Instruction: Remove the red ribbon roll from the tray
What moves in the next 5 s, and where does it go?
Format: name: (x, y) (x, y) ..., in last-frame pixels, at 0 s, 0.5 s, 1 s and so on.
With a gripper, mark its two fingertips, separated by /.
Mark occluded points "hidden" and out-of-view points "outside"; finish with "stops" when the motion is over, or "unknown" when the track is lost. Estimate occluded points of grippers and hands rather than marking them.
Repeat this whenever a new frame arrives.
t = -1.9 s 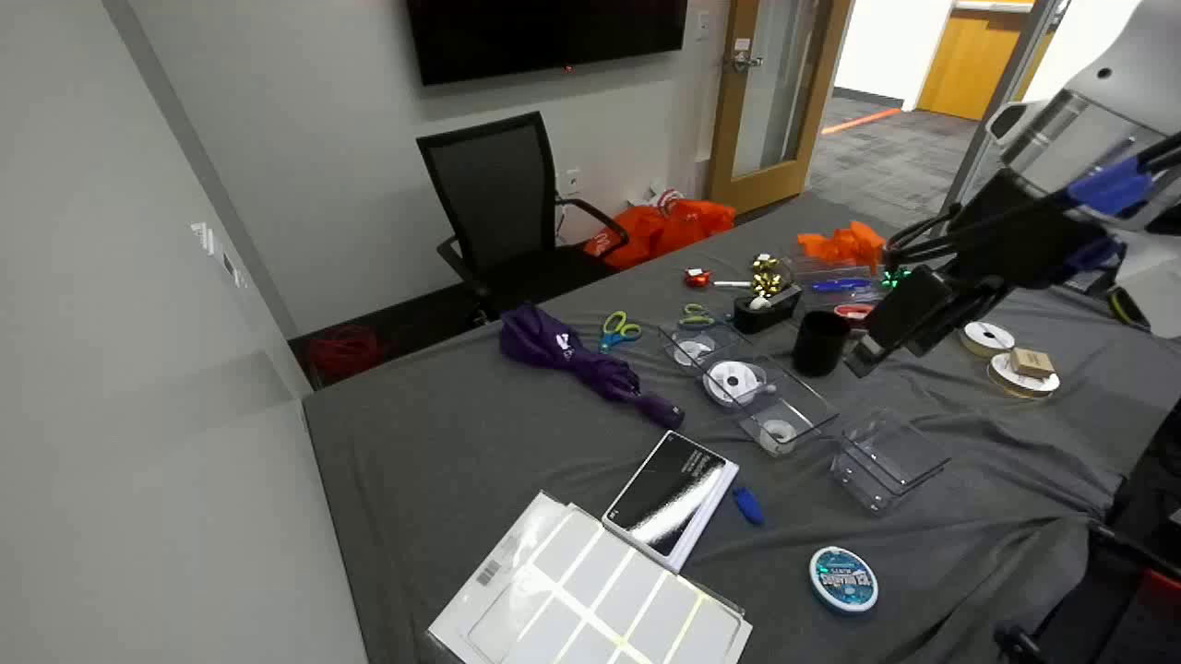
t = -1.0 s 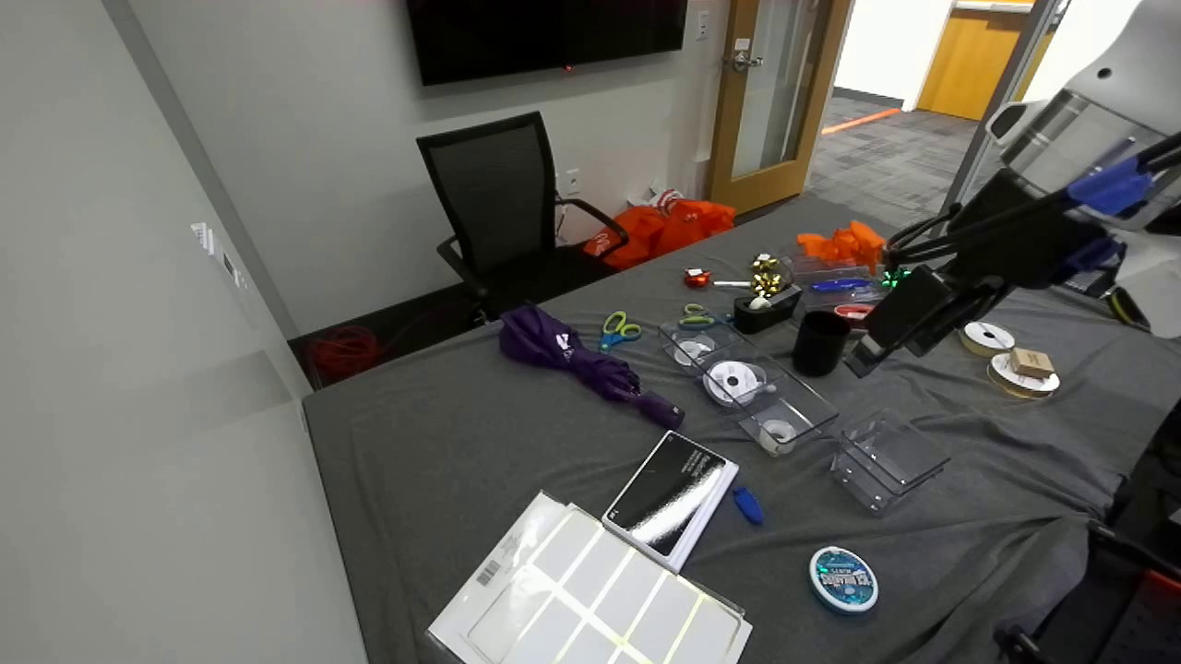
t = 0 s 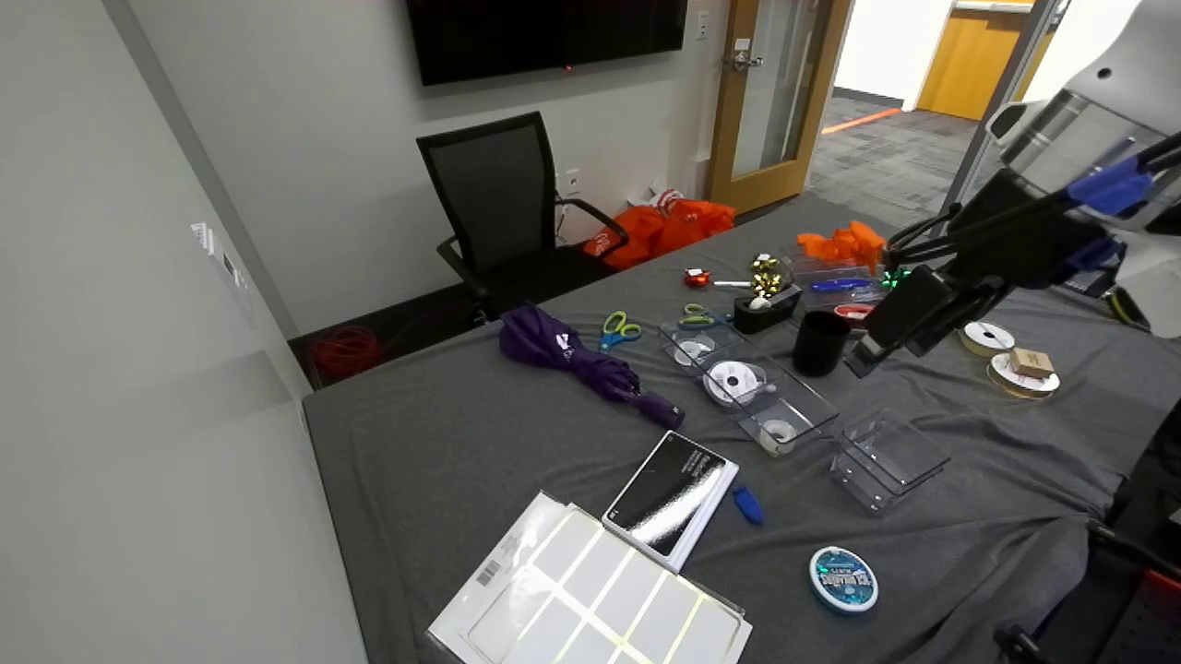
gripper: (910, 349)/(858, 368) (910, 349)/(858, 368) (910, 349)/(858, 368) (911, 343)/(860, 363) (943, 291)/(899, 323) (938, 232)/(914, 278) (931, 227)/(909, 274) (920, 232)/(902, 279) (918, 249)/(905, 292) (895, 277)/(891, 319) (896, 272)/(898, 311)

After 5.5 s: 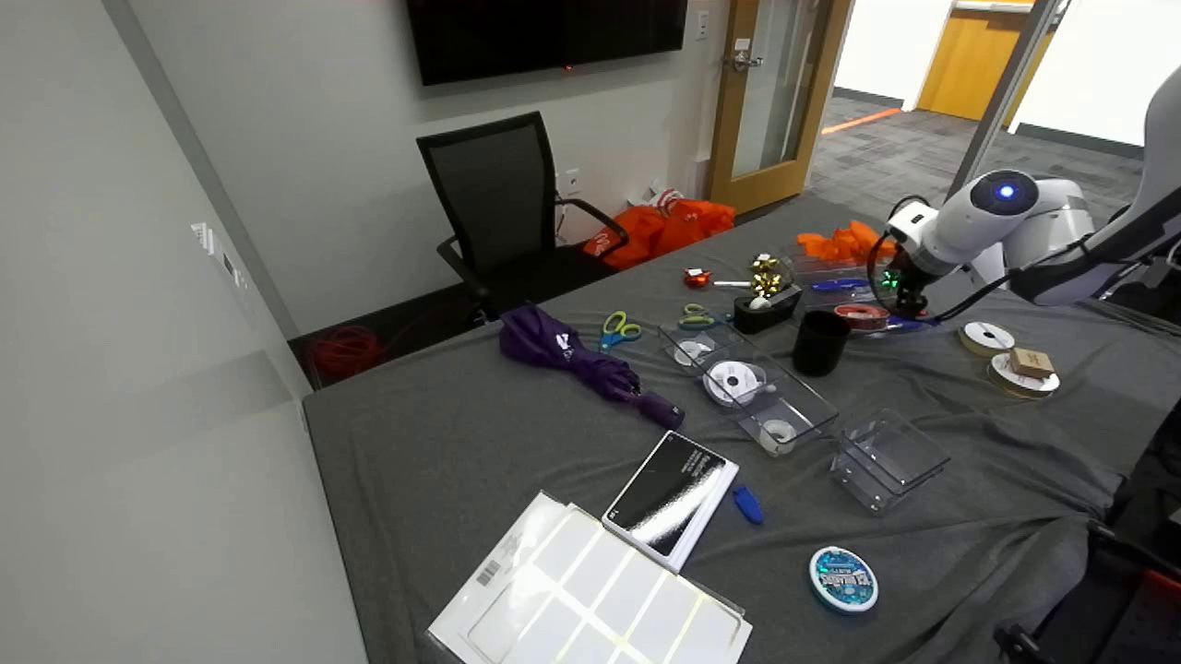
red ribbon roll: (860, 315) (863, 315) (870, 325) (879, 337) (884, 342) (887, 346) (891, 355) (897, 367) (901, 378) (907, 387) (913, 397)
gripper: (891, 271)/(892, 311) (880, 281)/(884, 321) (878, 292)/(885, 332) (878, 313)/(891, 353) (879, 325)/(897, 364) (881, 324)/(893, 349) (888, 338)/(888, 339) (889, 343)/(889, 344) (900, 365)/(901, 366) (917, 369)/(920, 373) (914, 348)/(930, 370)

